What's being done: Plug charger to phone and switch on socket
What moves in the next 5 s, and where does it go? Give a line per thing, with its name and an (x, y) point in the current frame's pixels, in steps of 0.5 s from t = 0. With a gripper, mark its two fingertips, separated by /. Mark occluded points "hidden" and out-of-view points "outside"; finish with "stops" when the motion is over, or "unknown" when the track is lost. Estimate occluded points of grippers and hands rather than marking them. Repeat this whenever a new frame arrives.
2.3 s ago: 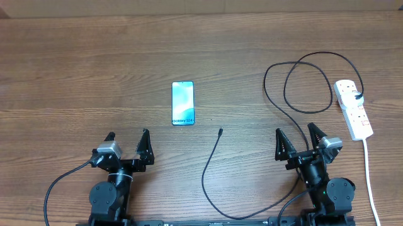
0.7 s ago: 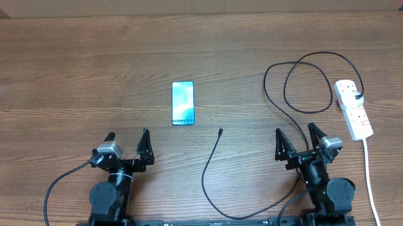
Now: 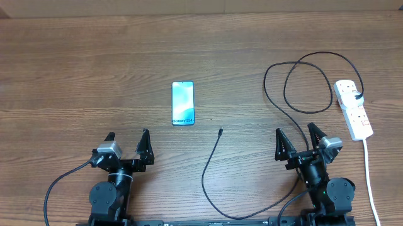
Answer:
robot's left gripper: (115, 134)/(145, 131) (115, 134)/(145, 131) (115, 134)/(145, 131) (115, 134)/(145, 131) (115, 134)/(145, 131) (115, 134)/(145, 131) (115, 136)/(148, 137) (100, 131)/(139, 130) (140, 119)/(171, 109) (170, 117)/(170, 117) (184, 117)/(190, 116)

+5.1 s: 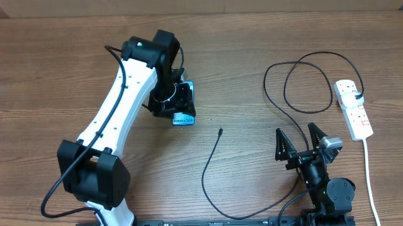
Galaxy smartphone with blue screen: (183, 103) (183, 103) (183, 103) (185, 99) (186, 95) (188, 90) (192, 89) stops
robot's left gripper: (173, 117)/(193, 115) (161, 107)/(192, 103) (165, 112)/(193, 109) (168, 110)/(196, 107) (170, 104)/(197, 101) (174, 100)/(200, 95) (180, 98)/(204, 88) (178, 101)/(203, 93) (177, 103)/(203, 94) (178, 104)/(203, 98) (177, 109)/(203, 104)

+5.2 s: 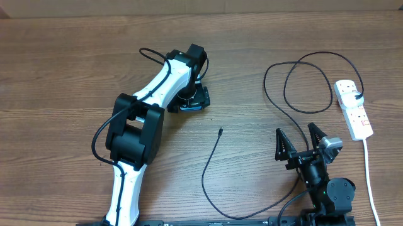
Galaxy smartphone with blue screen: (191, 89) (191, 89) (189, 95) (183, 109) (179, 116) stops
robot's left gripper: (177, 112)/(202, 108) (176, 104)/(203, 100) (178, 105)/(199, 102) (167, 127)/(191, 125) (171, 117)/(197, 115) (171, 118)/(195, 117) (167, 115)/(195, 116) (167, 114)/(195, 116) (167, 113)/(194, 115) (165, 113)/(192, 114) (166, 120)/(193, 118)

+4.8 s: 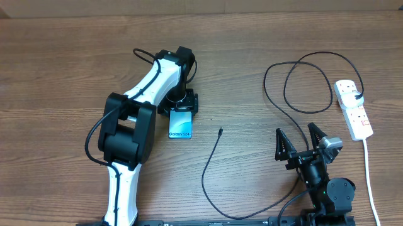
Galaxy smartphone with blue screen: (181, 117) (180, 118) (180, 119) (182, 119) (185, 121) (191, 119) (199, 116) (207, 114) stops
robot's left gripper: (169, 117)/(192, 116) (166, 120)/(193, 118) (167, 120)/(192, 118) (170, 119)/(188, 118) (173, 120)/(191, 118) (187, 123)/(204, 121) (195, 119)/(210, 113) (202, 116)/(214, 109) stops
robot's right gripper: (280, 130)/(309, 125) (280, 130)/(309, 125) (280, 130)/(309, 125) (280, 130)/(309, 125) (280, 130)/(309, 125) (280, 130)/(309, 125) (280, 130)/(309, 125) (275, 132)/(301, 125) (283, 129)/(311, 126) (277, 96)/(297, 101) (231, 111)/(250, 114)

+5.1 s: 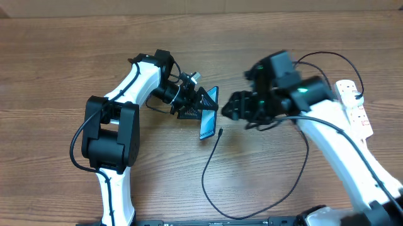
Galaxy smartphone with blue screen: (209, 112) (209, 112) (208, 112) (207, 110) (207, 99) (206, 85) (204, 85) (200, 84) (196, 84) (194, 82) (193, 80)
robot's left gripper: (204, 116)/(215, 108) (204, 116)/(215, 108) (203, 114)/(214, 106) (201, 115)/(216, 103) (209, 102)/(213, 92) (212, 95)/(212, 89) (212, 91)/(213, 85) (213, 82)/(213, 76) (210, 75)/(209, 71) stops
robot's right gripper: (222, 113)/(241, 116) (199, 120)/(217, 121) (204, 119)/(210, 120) (208, 119)/(208, 119) (212, 104)/(212, 104) (207, 96)/(207, 96) (206, 95)/(206, 95) (199, 99)/(199, 99) (196, 98)/(196, 98) (195, 93)/(195, 93) (194, 91)/(194, 91)

